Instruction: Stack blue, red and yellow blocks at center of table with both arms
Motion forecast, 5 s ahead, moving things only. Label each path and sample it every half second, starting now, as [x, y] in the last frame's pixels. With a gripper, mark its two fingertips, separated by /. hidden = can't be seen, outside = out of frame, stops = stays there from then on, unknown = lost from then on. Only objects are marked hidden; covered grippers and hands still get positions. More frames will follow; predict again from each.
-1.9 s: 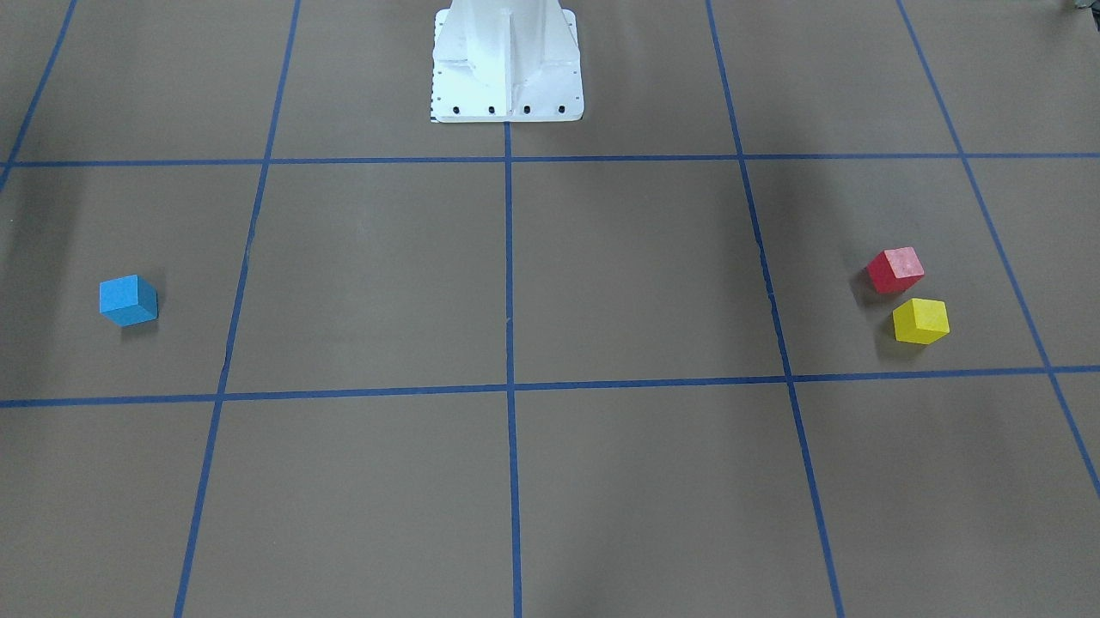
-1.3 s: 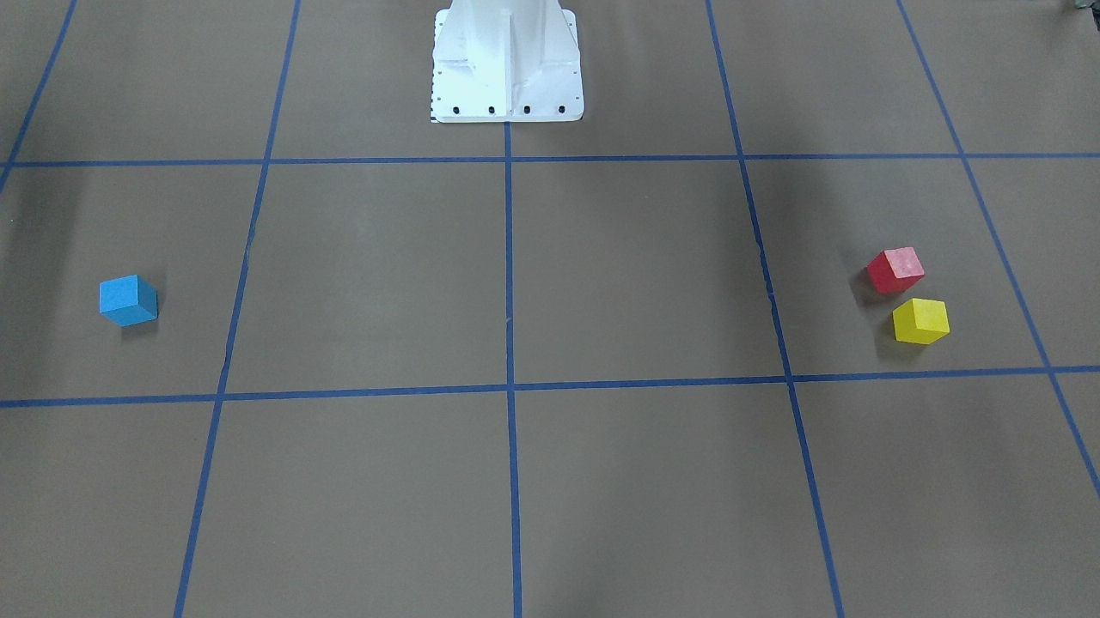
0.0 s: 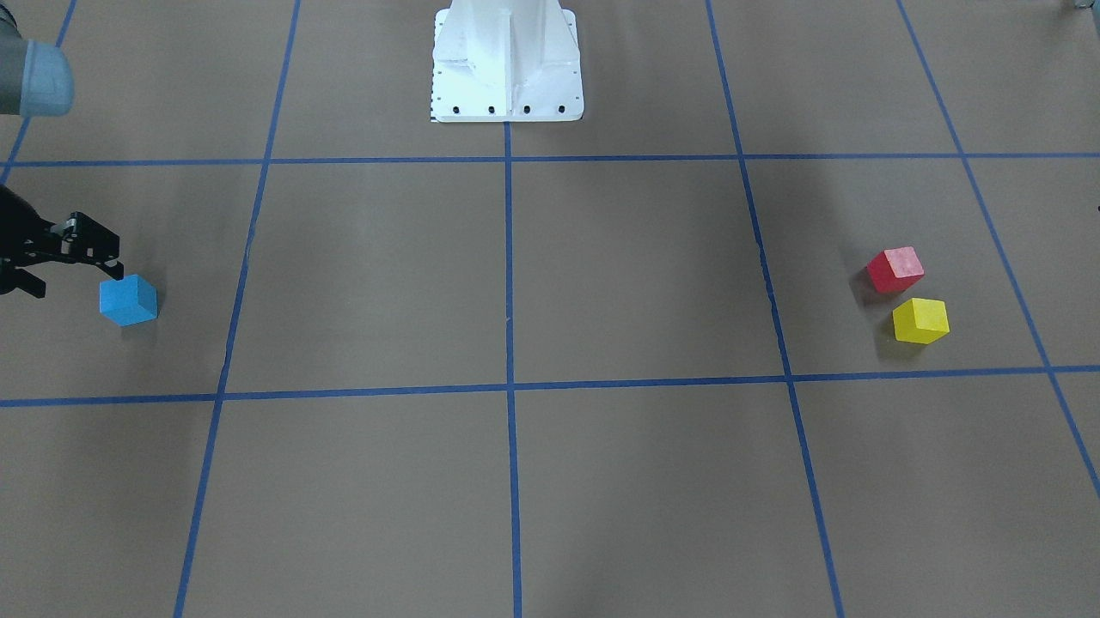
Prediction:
blue block: [129, 300] [129, 300] [129, 300] [129, 300] [129, 300] [129, 300] [138, 307] [149, 314] [187, 320] [343, 321] [401, 319]
robot's left gripper: outside outside outside outside outside/[1098, 223] outside/[1094, 225] outside/[1092, 225] outside/[1092, 226] outside/[1091, 233] stops
robot's right gripper: [117, 269]/[44, 286] [138, 268]/[70, 283] [136, 269]/[70, 287] [150, 268]/[86, 288] [152, 270]/[89, 289] [157, 273]/[95, 292] [164, 284]/[104, 303] [158, 293]/[122, 305] [207, 306]/[168, 320] [379, 307]/[338, 316] [508, 305]/[471, 310]

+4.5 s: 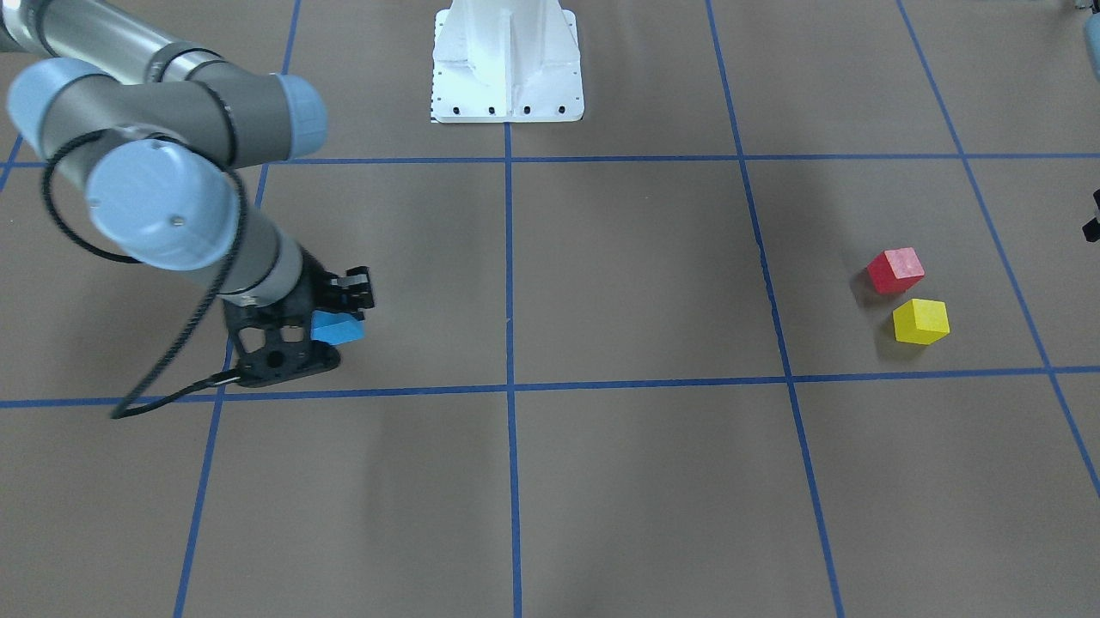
blue block: [337, 321] [395, 319] [454, 318] [511, 316] stops
robot's left gripper: outside/[1089, 236] outside/[1090, 239] outside/[1089, 242] outside/[1089, 242] outside/[1089, 242] outside/[1079, 246] [1057, 224]/[992, 224] [963, 229]/[905, 234] [943, 255]/[890, 260] [926, 261]/[875, 264] [916, 267]/[867, 270]
robot's right gripper: [360, 307]/[318, 317] [504, 306]/[466, 311] [519, 308]/[484, 312] [522, 311]/[487, 313] [529, 306]/[491, 309] [541, 308]/[478, 313] [471, 316]/[397, 319] [352, 324]/[276, 333] [330, 327]/[254, 336] stops

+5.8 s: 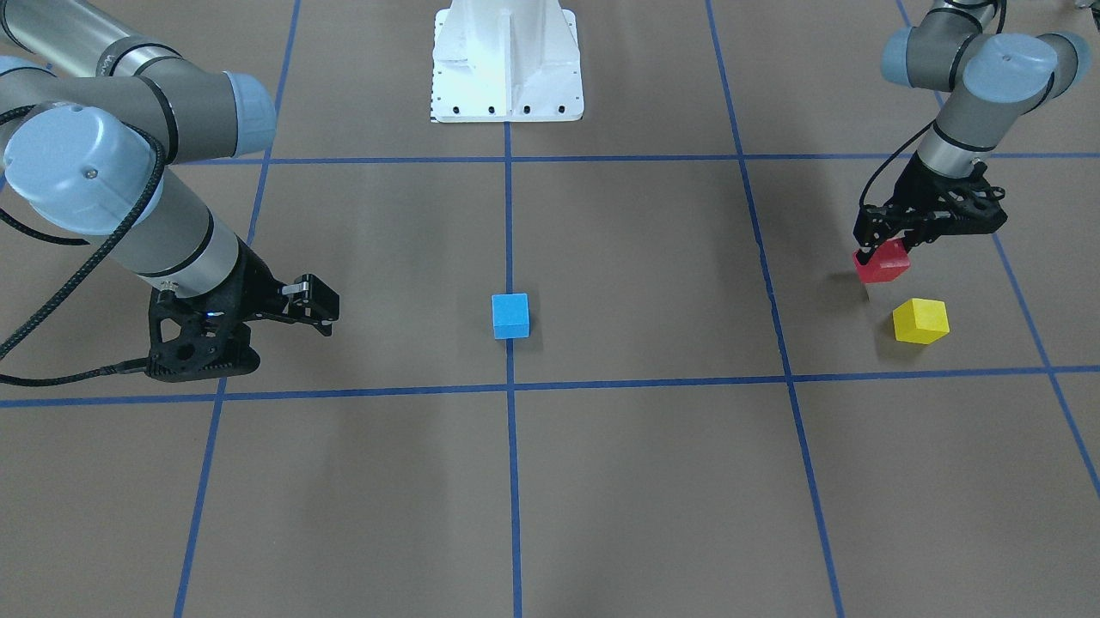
red block: [882, 259] [780, 245] [678, 231] [598, 250] [523, 277] [514, 284] [513, 291] [513, 297] stops
robot's left gripper: [892, 262]/[862, 264] [846, 223]/[811, 224] [699, 227]/[661, 230] [599, 241]/[561, 244] [537, 275]/[500, 278] [530, 281]/[493, 284] [529, 291]/[493, 293] [530, 299]/[493, 300] [530, 302]/[494, 303] [539, 301]/[488, 302] [542, 302]/[478, 303]
robot's right gripper: [327, 323]/[253, 332] [327, 322]/[253, 331] [321, 323]/[247, 332] [267, 337]/[190, 348] [112, 356]/[28, 369] [63, 353]/outside stops

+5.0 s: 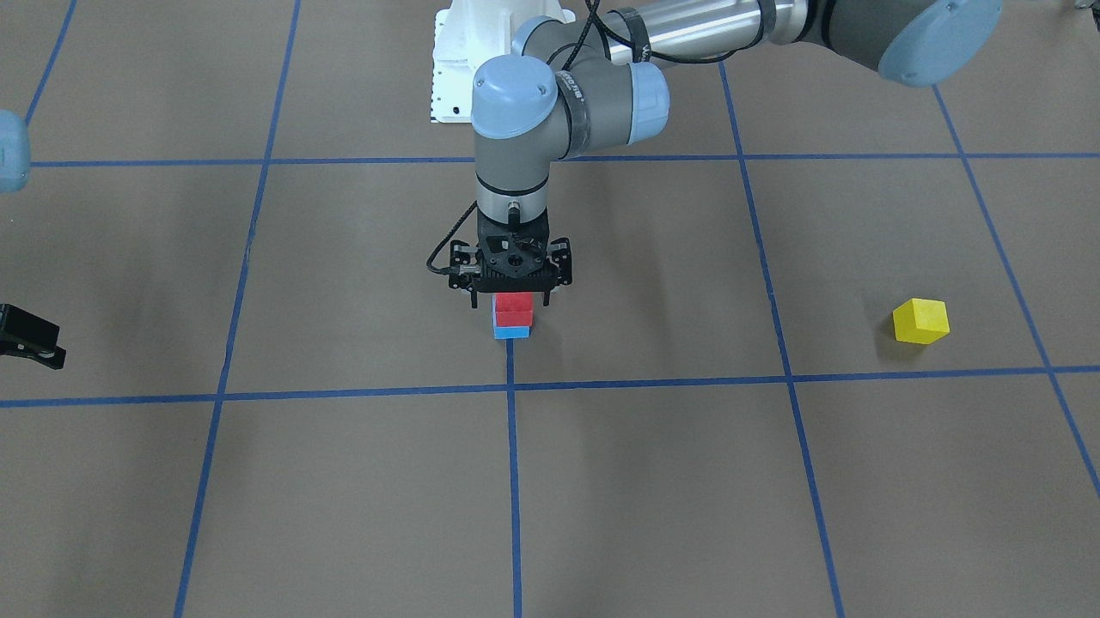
yellow block: [919, 321] [919, 321] [919, 321] [919, 321] [919, 321] [919, 321] [919, 321] [919, 321] [919, 321] [914, 319] [858, 302]
robot's left gripper: [542, 302]/[478, 303] [619, 265]/[547, 263] [854, 255]/[777, 250] [975, 278]/[901, 270] [986, 321]/[918, 311] [988, 338]/[924, 327] [987, 337]/[923, 327] [961, 332]/[900, 323] [949, 328]/[890, 319] [943, 327]/[894, 320] [909, 311]/[874, 305]

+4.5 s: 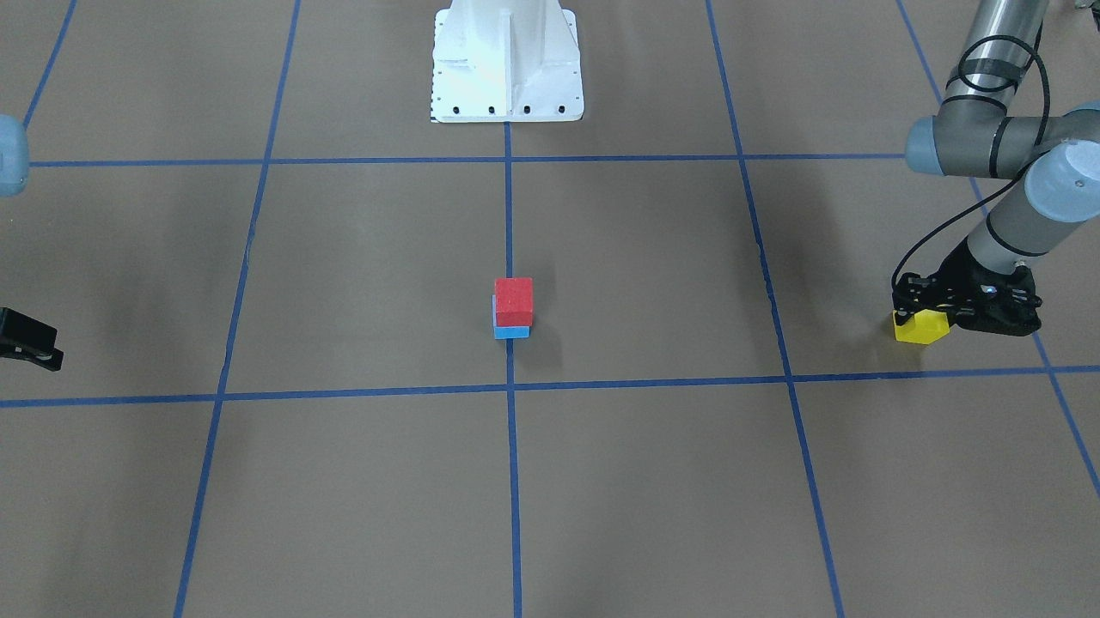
yellow block: [919, 321] [863, 304] [799, 288] [675, 280] [552, 272] [512, 273] [511, 278] [511, 283] stops
robot's left gripper: [947, 327]/[893, 320] [913, 312]/[879, 306] [816, 286]/[773, 284] [625, 253]/[583, 255] [541, 268]/[501, 271] [531, 270]/[492, 272] [530, 282]/[491, 283] [531, 286]/[492, 287] [533, 287]/[495, 288] [531, 288]/[492, 289] [539, 287]/[485, 288]

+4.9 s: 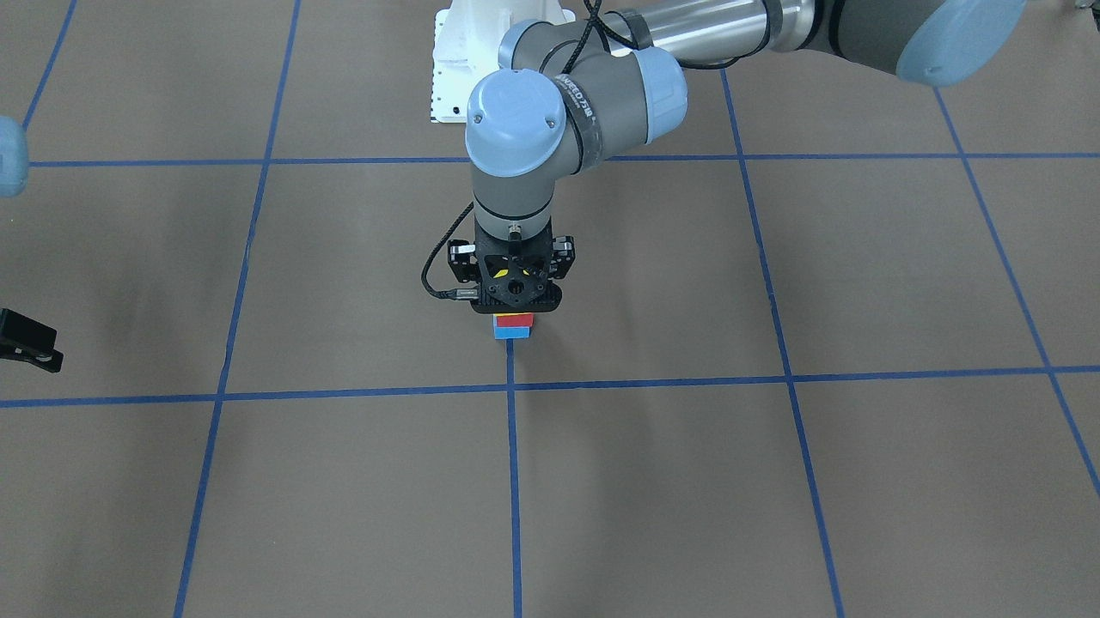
robot's left gripper: [535, 288]/[488, 289] [547, 287]/[482, 288] [598, 261]/[525, 259] [842, 237]/[768, 229] outside/[1069, 245] outside stops
robot's right gripper: [59, 357]/outside [59, 357]/outside [50, 359]/outside [14, 360]/outside outside outside outside outside outside outside outside

